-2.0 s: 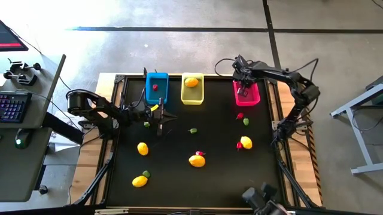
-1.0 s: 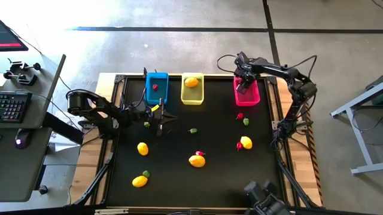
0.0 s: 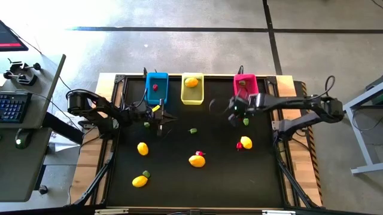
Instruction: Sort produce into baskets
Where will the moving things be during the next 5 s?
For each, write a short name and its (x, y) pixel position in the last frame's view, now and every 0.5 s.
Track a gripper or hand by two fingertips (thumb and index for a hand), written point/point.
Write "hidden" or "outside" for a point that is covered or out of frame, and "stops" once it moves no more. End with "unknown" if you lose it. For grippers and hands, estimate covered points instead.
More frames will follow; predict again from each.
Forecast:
red pepper: hidden hidden hidden hidden hidden hidden (202, 119) (199, 122) (197, 125) (196, 127) (195, 129)
left gripper: (178, 118)/(178, 119) (178, 118)/(178, 119) (178, 118)/(178, 119) (178, 118)/(178, 119) (178, 118)/(178, 119) (179, 118)/(179, 119) (183, 119)/(182, 121) (188, 121)/(187, 126) (190, 123)/(190, 130) (193, 125)/(192, 131) (195, 127)/(193, 133)
right gripper: (238, 105)/(236, 114) (239, 109)/(238, 118) (239, 112)/(239, 120) (239, 113)/(240, 119) (238, 114)/(238, 119) (229, 116)/(229, 120) (210, 118)/(210, 122) (199, 121)/(200, 125) (197, 124)/(198, 128) (196, 126)/(197, 130) (195, 128)/(196, 132)

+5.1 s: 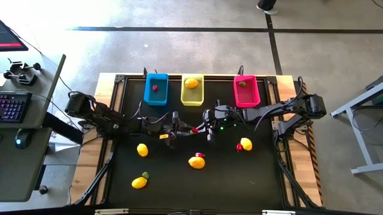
red pepper: (194, 130) (194, 131) (195, 132) (194, 129) (188, 110) (177, 95) (162, 83) (161, 84) stops
left gripper: (195, 128)/(194, 134) (196, 129)/(195, 134) (196, 131)/(195, 133) (194, 128)/(194, 130) (188, 109)/(188, 111) (177, 94)/(177, 97) (162, 81)/(163, 85) (160, 81)/(162, 86) (159, 81)/(162, 88) (157, 91)/(160, 99) (157, 107)/(156, 116)
right gripper: (195, 128)/(196, 132) (195, 129)/(196, 133) (195, 129)/(196, 134) (195, 126)/(196, 135) (199, 119)/(200, 128) (201, 117)/(202, 126) stops

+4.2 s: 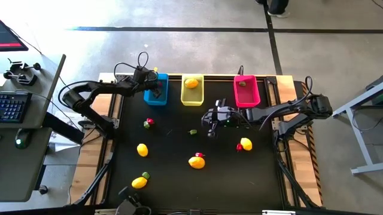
yellow lemon: (142, 149) (142, 149) (142, 149) (142, 149) (142, 149) (142, 149) hidden hidden hidden (180, 95) (187, 93)
left gripper: (158, 81)/(162, 88) (157, 97)/(158, 105) (156, 114)/(155, 123) (153, 129)/(149, 138) (143, 140)/(137, 147) (147, 145)/(137, 153) (148, 146)/(137, 153) (147, 145)/(139, 152) (154, 135)/(148, 143) (173, 103)/(172, 112) (187, 89)/(189, 97)

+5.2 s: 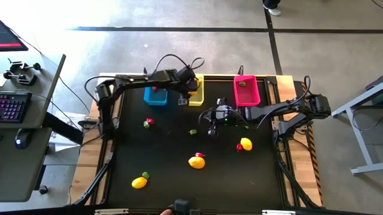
left gripper: (192, 87)/(194, 96) (192, 88)/(194, 97) (192, 89)/(194, 98) (192, 87)/(195, 97) (193, 84)/(196, 97) (192, 84)/(195, 95) (188, 90)/(191, 98) (181, 104)/(182, 110) (173, 118)/(173, 121) (171, 123)/(171, 124) (172, 123)/(172, 124)
right gripper: (202, 115)/(203, 123) (202, 115)/(203, 123) (202, 115)/(203, 123) (203, 115)/(204, 123) (203, 115)/(204, 124) (203, 115)/(204, 123) (203, 115)/(204, 124) (203, 117)/(204, 125) (203, 118)/(205, 127) (212, 129)/(214, 138) (231, 140)/(234, 148)
hand on the left: (172, 214)/(170, 210) (174, 213)/(171, 207) (177, 211)/(172, 204) (177, 212)/(174, 205) (178, 214)/(177, 206) (176, 214)/(178, 208) (174, 214)/(178, 209) outside outside outside outside

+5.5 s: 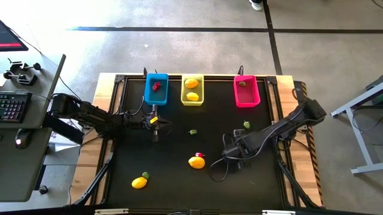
left gripper: (172, 122)/(172, 124) (172, 122)/(172, 124) (172, 122)/(172, 124) (172, 122)/(172, 124) (172, 122)/(172, 124) (172, 122)/(172, 124) (172, 122)/(172, 124) (173, 123)/(173, 127) (176, 126)/(173, 134) (177, 129)/(174, 140) (177, 132)/(176, 139)
right gripper: (237, 143)/(241, 150) (237, 143)/(241, 150) (237, 143)/(241, 150) (237, 144)/(241, 149) (235, 145)/(237, 149) (227, 145)/(229, 149) (211, 143)/(213, 147) (198, 141)/(199, 145) (187, 137)/(188, 141) (178, 135)/(178, 138) (178, 134)/(178, 138)

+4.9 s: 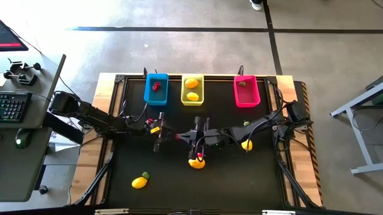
red pepper: (178, 137) (178, 136) (176, 124) (163, 97) (155, 83) (155, 84) (156, 84) hidden hidden hidden hidden
left gripper: (177, 131)/(175, 139) (178, 134)/(177, 138) (175, 123)/(175, 126) (163, 95)/(163, 98) (154, 81)/(156, 85) (154, 82)/(156, 86) (155, 82)/(157, 86) (154, 82)/(160, 89) stops
right gripper: (178, 135)/(178, 139) (178, 132)/(179, 138) (180, 126)/(179, 134) (185, 120)/(183, 125) (187, 119)/(186, 122) stops

